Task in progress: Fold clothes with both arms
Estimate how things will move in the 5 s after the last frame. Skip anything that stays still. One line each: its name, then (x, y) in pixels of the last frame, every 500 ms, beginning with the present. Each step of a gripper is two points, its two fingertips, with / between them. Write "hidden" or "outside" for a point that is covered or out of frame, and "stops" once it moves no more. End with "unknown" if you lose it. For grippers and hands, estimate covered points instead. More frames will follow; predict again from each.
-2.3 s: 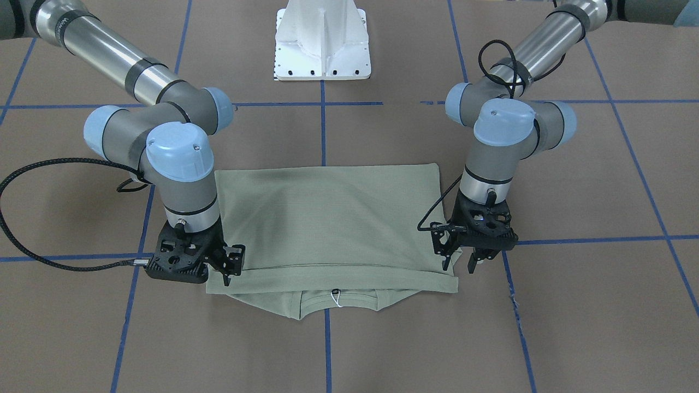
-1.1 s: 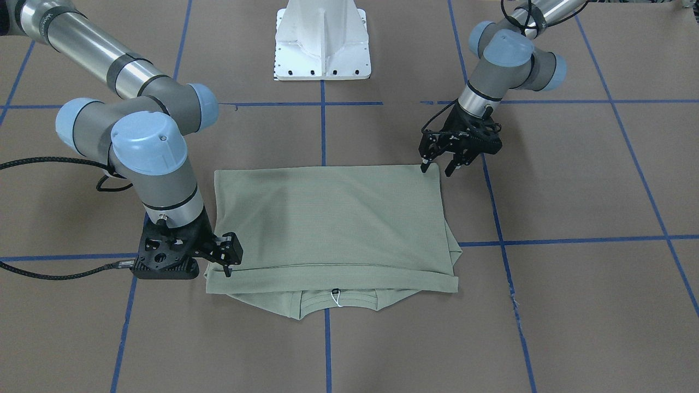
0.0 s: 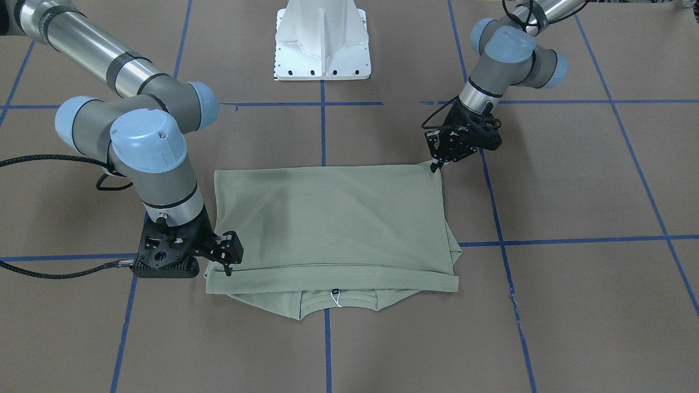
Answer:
olive green shirt: (332, 236) (369, 250) (396, 267) (415, 285) (424, 293) (424, 293) (424, 293) (424, 293) (424, 293) (421, 290) (414, 285)
robot's left gripper: (435, 173)/(434, 173) (493, 224)/(492, 224) (537, 324)/(536, 324) (556, 359)/(548, 358) (547, 329)/(502, 317) (545, 318)/(496, 303) stops
robot's right gripper: (228, 273)/(180, 273) (228, 273)/(181, 273) (231, 272)/(183, 271) (246, 265)/(199, 264) (302, 271)/(262, 265) (339, 279)/(313, 274) (342, 278)/(316, 275) (338, 278)/(315, 275) (338, 276)/(315, 274) (335, 276)/(318, 274) (327, 275)/(326, 275)

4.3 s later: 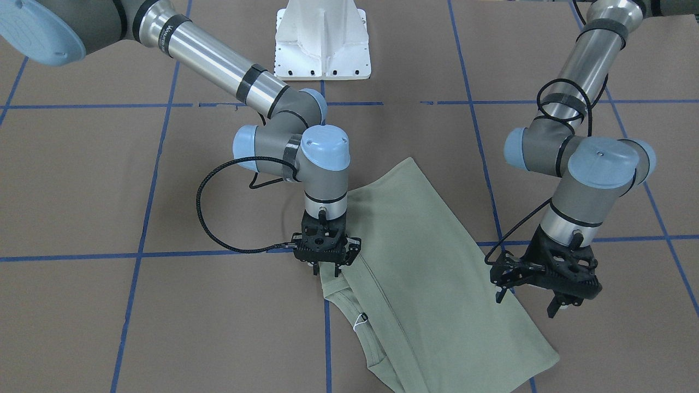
olive green shirt: (424, 293) (417, 287) (409, 282) (394, 273) (367, 256) (340, 240) (329, 233) stops
robot's right gripper: (336, 276)/(317, 274) (329, 276)/(323, 275) (323, 263)/(322, 263) (293, 215)/(293, 215) (264, 160)/(263, 160) (283, 151)/(257, 152) (303, 151)/(277, 153) (305, 147)/(284, 150) (301, 141)/(281, 144) (298, 140)/(281, 143) (285, 138)/(284, 138)

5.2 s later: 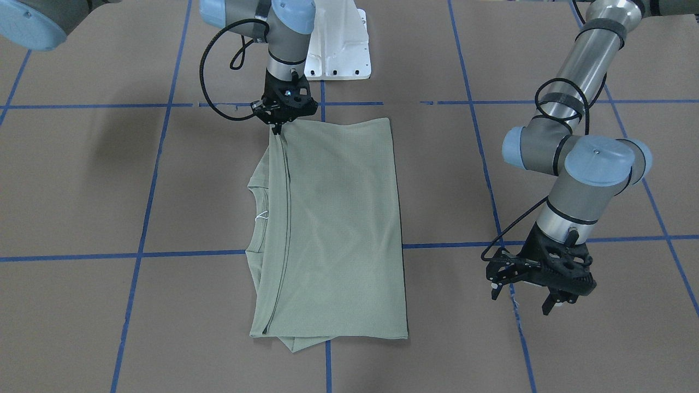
robot's left gripper: (542, 312)/(495, 298) (529, 307)/(484, 293) (528, 305)/(483, 290) (519, 299)/(475, 284) (515, 297)/(472, 283) (515, 297)/(471, 282) (514, 297)/(470, 282) (493, 284)/(451, 270) (434, 218)/(397, 206) (399, 139)/(368, 131) (383, 121)/(363, 120)
robot's right gripper: (278, 134)/(278, 134) (254, 128)/(253, 128) (270, 133)/(244, 134) (277, 168)/(238, 170) (275, 196)/(235, 198) (264, 203)/(225, 205) (231, 217)/(190, 220) (237, 221)/(194, 226) (252, 196)/(212, 199) (264, 143)/(233, 144) (272, 127)/(245, 126)

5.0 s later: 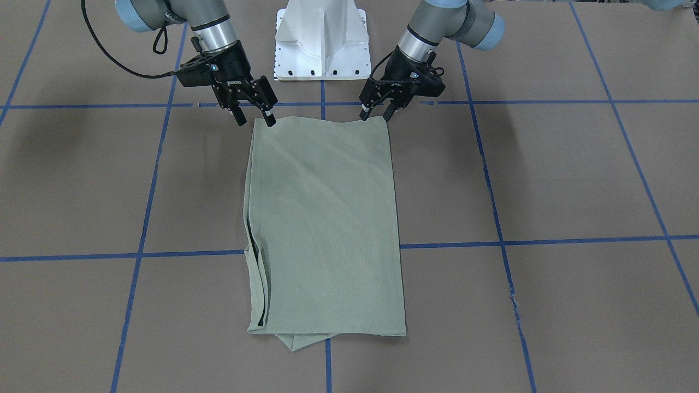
robot's right gripper: (272, 127)/(245, 126) (273, 126)/(246, 125) (274, 126)/(247, 125) (275, 125)/(248, 124) (276, 125)/(249, 124) (279, 123)/(252, 123) (283, 122)/(256, 121) (295, 126)/(272, 119) (291, 133)/(268, 124) (291, 136)/(271, 129) (289, 135)/(285, 133)

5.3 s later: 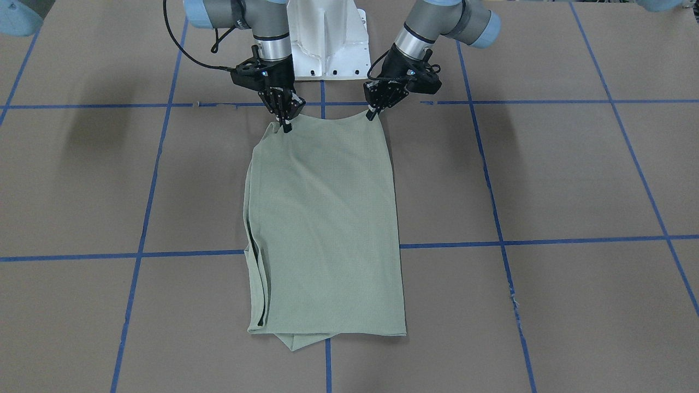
olive green shirt: (324, 229) (323, 202) (322, 174) (321, 164) (321, 178) (321, 183) stops
robot's left gripper: (370, 119)/(369, 119) (371, 60)/(370, 60) (375, 34)/(373, 34) (378, 121)/(377, 121) (389, 181)/(388, 181) (388, 203)/(387, 203) (407, 206)/(381, 204) (420, 204)/(380, 197) stops
robot's right gripper: (288, 133)/(286, 132) (279, 80)/(277, 80) (272, 58)/(270, 58) (283, 131)/(281, 130) (285, 174)/(283, 173) (287, 195)/(284, 194) (294, 209)/(267, 199) (321, 181)/(285, 173) (322, 183)/(286, 177) (299, 231)/(261, 222) (275, 261)/(234, 251)

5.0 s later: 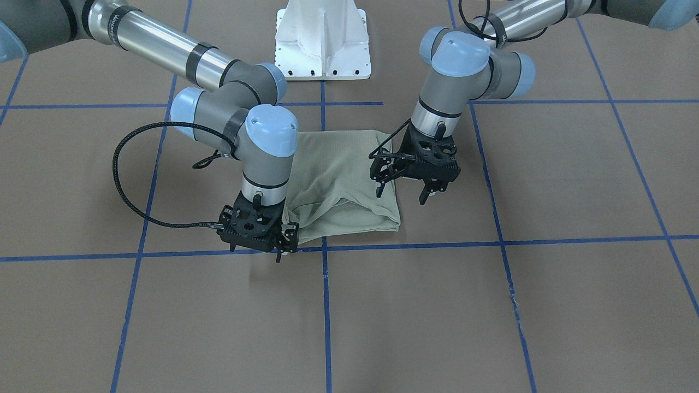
robot's right gripper: (276, 260)/(235, 250) (305, 230)/(264, 219) (291, 209)/(252, 203) (258, 226)/(218, 223) (249, 247)/(205, 248) (298, 229)/(258, 224) (307, 219)/(273, 215) (299, 222)/(275, 219) (288, 222)/(288, 222) (269, 232)/(269, 232) (266, 233)/(264, 233)

